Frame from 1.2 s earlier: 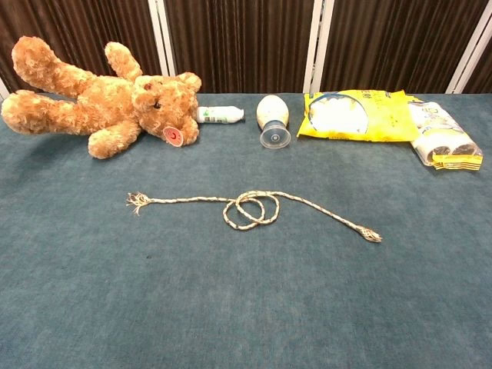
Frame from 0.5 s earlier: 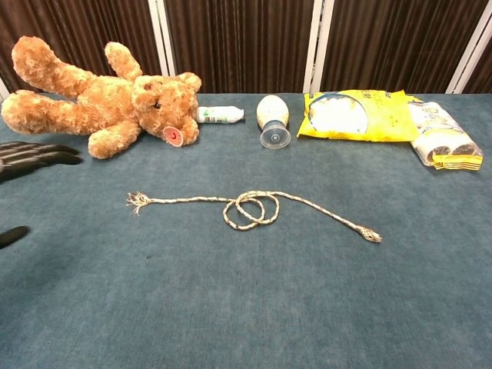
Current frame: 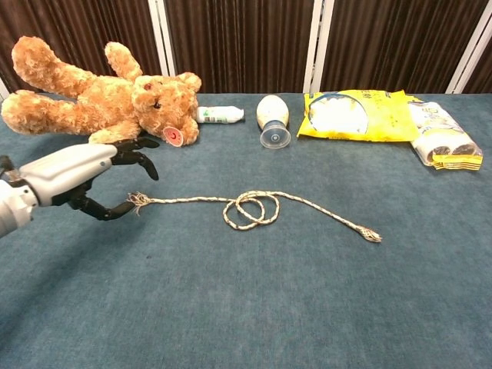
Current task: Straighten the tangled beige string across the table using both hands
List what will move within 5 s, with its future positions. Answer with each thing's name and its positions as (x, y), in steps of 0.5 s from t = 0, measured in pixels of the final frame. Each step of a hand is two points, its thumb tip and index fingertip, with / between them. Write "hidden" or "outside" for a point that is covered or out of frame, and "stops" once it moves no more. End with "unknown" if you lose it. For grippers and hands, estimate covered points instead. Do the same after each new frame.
beige string: (254, 209) (254, 209) (254, 209) (253, 209) (251, 208) (243, 208) (241, 207) (239, 207) (238, 206) (239, 203) (250, 200)
left robot hand: (133, 204)/(156, 178) (141, 201)/(153, 189) (144, 206)/(151, 198) (138, 204)/(144, 197) (129, 198)/(133, 191) (102, 188)/(106, 181) (95, 184)/(99, 178) (92, 182)/(97, 176) (90, 180)/(94, 174) (84, 176)/(88, 170) (47, 181)/(52, 174)
right robot hand: outside outside outside outside (490, 258)/(467, 178) (407, 260)/(381, 223) (376, 245)/(358, 218) (369, 239)/(360, 224) (368, 235)/(363, 226) (384, 218)/(380, 210) (454, 182)/(450, 174)

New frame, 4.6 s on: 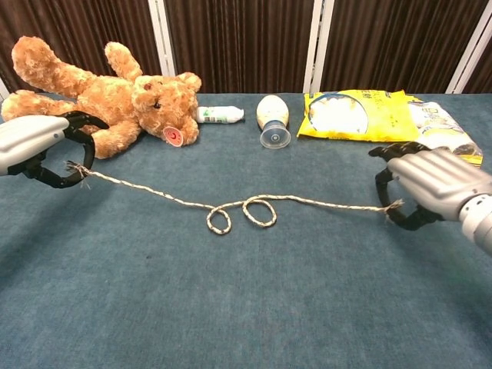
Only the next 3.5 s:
beige string: (239, 202) (252, 200) (261, 196) (264, 205) (266, 214) (268, 218) stops
left robot hand: (82, 175)/(86, 168) (38, 182)/(43, 175) (9, 193)/(14, 186) (4, 197)/(8, 189) (1, 201)/(6, 194) (3, 199)/(6, 190) (0, 192)/(0, 178) outside
right robot hand: (390, 213)/(386, 205) (470, 174)/(467, 166) outside outside outside outside outside outside

